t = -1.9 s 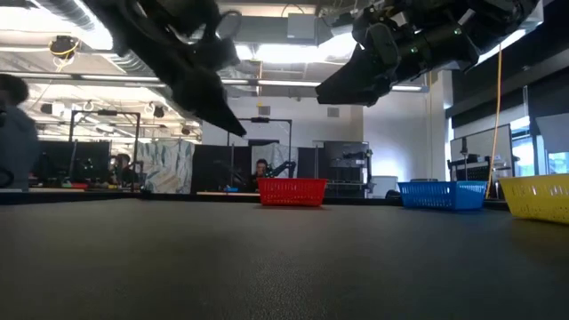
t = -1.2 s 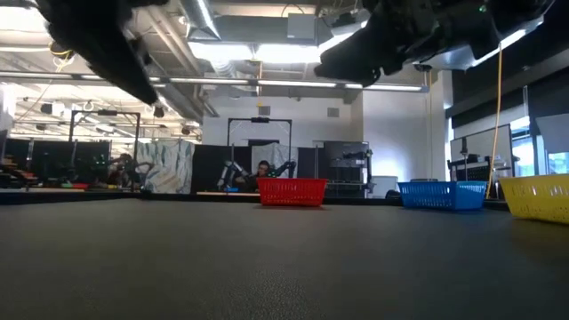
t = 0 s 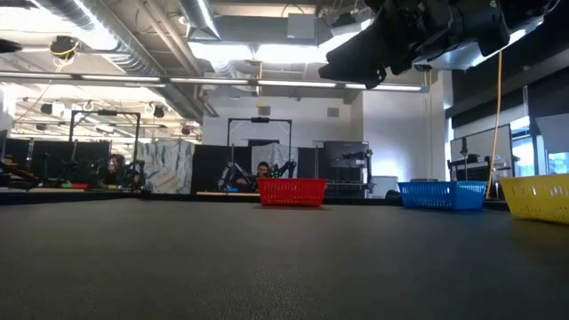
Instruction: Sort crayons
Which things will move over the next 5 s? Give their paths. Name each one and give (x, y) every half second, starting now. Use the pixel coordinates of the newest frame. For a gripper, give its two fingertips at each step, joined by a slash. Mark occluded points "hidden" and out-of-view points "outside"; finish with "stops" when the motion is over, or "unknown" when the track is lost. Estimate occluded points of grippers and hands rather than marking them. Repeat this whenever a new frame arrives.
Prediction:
yellow crayon: hidden hidden hidden hidden hidden (9, 147) (89, 119) (189, 86) (289, 52) (289, 56) (293, 60)
left gripper: (18, 51)/(22, 46) outside outside outside outside outside outside outside (290, 77)/(290, 72) (290, 82)/(290, 76) (289, 83)/(289, 77)
right gripper: (318, 73)/(326, 57) (318, 73)/(326, 56) (318, 72)/(326, 55) (318, 72)/(326, 55) (318, 72)/(326, 55) (318, 72)/(326, 55) (316, 71)/(323, 55) (313, 70)/(320, 54) (309, 69)/(317, 53) (288, 54)/(289, 39) (281, 50)/(282, 39)

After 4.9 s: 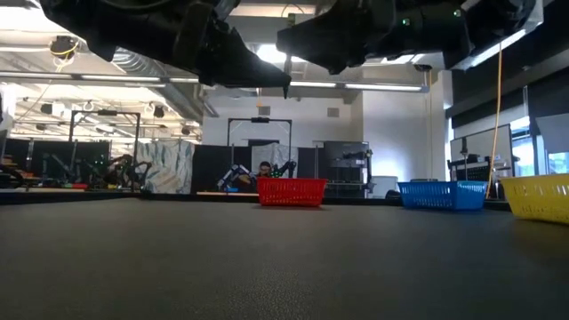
yellow crayon: (289, 56) (309, 76) (424, 78) (527, 118) hidden hidden hidden hidden hidden hidden hidden
left gripper: (290, 82)/(290, 76) (284, 87)/(287, 79) (279, 95)/(281, 87) (276, 98)/(279, 91) (273, 98)/(276, 88) (217, 104)/(222, 96) outside outside outside outside outside
right gripper: (276, 46)/(277, 34) (297, 65)/(299, 59) (406, 75)/(408, 68) (511, 125)/(515, 119) (542, 151)/(548, 146) (459, 105)/(465, 100) (420, 40)/(421, 33) outside outside outside outside

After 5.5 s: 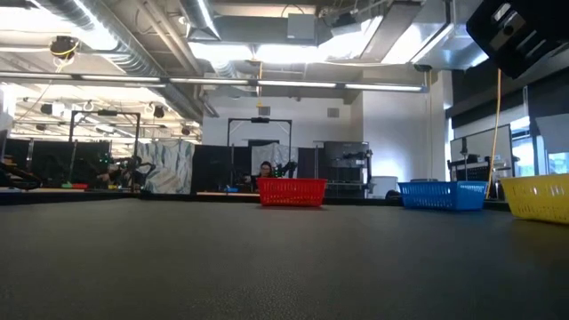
red crayon: hidden hidden (136, 83) (196, 72) hidden hidden hidden hidden (349, 102) (317, 124) (309, 158)
left gripper: outside outside (112, 93)/(120, 84) (166, 91)/(174, 79) outside outside outside outside (213, 46)/(220, 35) (223, 98)/(229, 89) (229, 132)/(236, 124)
right gripper: outside (380, 20)/(378, 11) (343, 29)/(342, 17) (331, 28)/(328, 14) (326, 6)/(329, 3) outside outside outside (340, 99)/(338, 93) (311, 121)/(309, 116) (308, 156)/(306, 152)

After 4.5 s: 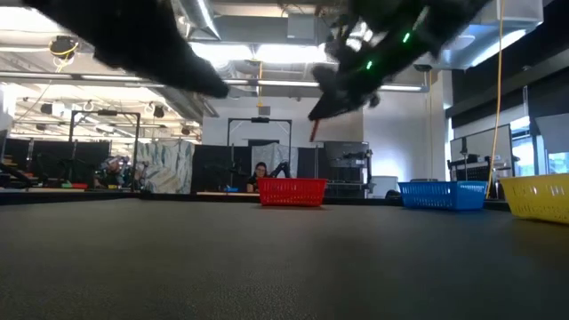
red crayon: (317, 124) (309, 158) hidden hidden hidden hidden hidden hidden hidden hidden hidden
left gripper: (223, 98)/(229, 89) (229, 132)/(236, 124) (232, 136)/(237, 128) (175, 140)/(183, 131) outside outside outside outside outside outside outside
right gripper: (311, 121)/(309, 116) (308, 156)/(306, 152) (301, 162)/(298, 157) (293, 107)/(287, 100) (284, 43)/(283, 33) (289, 43)/(287, 33) (295, 36)/(292, 26) (301, 30)/(298, 19) stops

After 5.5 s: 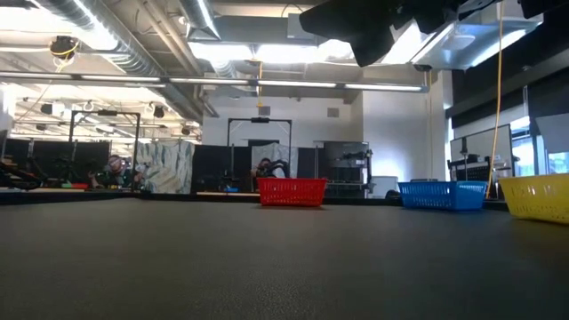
green crayon: hidden (116, 221) (160, 217) (195, 213) (216, 212) (216, 212) (212, 212) (212, 212) (219, 198) (228, 182) (236, 167)
left gripper: outside outside outside outside (124, 126)/(138, 119) (168, 127)/(176, 121) (191, 151)/(199, 147) (190, 172)/(202, 169) (197, 174)/(207, 171) (205, 174)/(212, 169) (212, 173)/(218, 166)
right gripper: (302, 28)/(299, 16) (303, 29)/(299, 17) (305, 36)/(302, 24) (308, 43)/(303, 31) (313, 57)/(306, 45) (331, 84)/(325, 74) (346, 117)/(340, 110) (340, 153)/(335, 147) (331, 151)/(326, 145) (322, 143)/(317, 136) (313, 134)/(308, 128)

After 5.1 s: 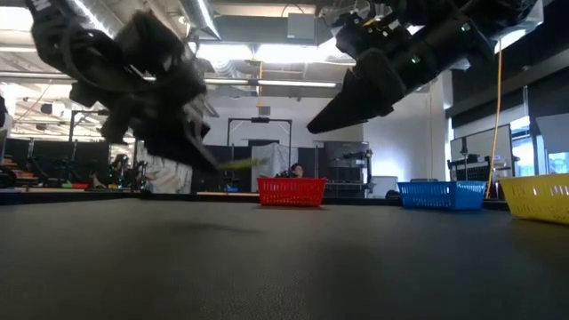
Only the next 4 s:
green crayon: (237, 164) (244, 95) (248, 39) (243, 34) (242, 34) (255, 40) (318, 71) (382, 102) (433, 126)
left gripper: (213, 173)/(219, 166) (222, 115)/(226, 107) (229, 65)/(232, 58) (229, 54)/(231, 46) (230, 54)/(231, 46) (230, 60)/(231, 50) (230, 78)/(230, 69) (229, 96)/(230, 88) (229, 111)/(229, 103)
right gripper: (312, 133)/(307, 127) (288, 96)/(281, 84) (267, 59)/(258, 41) (257, 30)/(249, 8) (250, 23)/(244, 10) (259, 27)/(255, 18) (319, 60)/(314, 52) (378, 92)/(373, 87) (426, 118)/(421, 115)

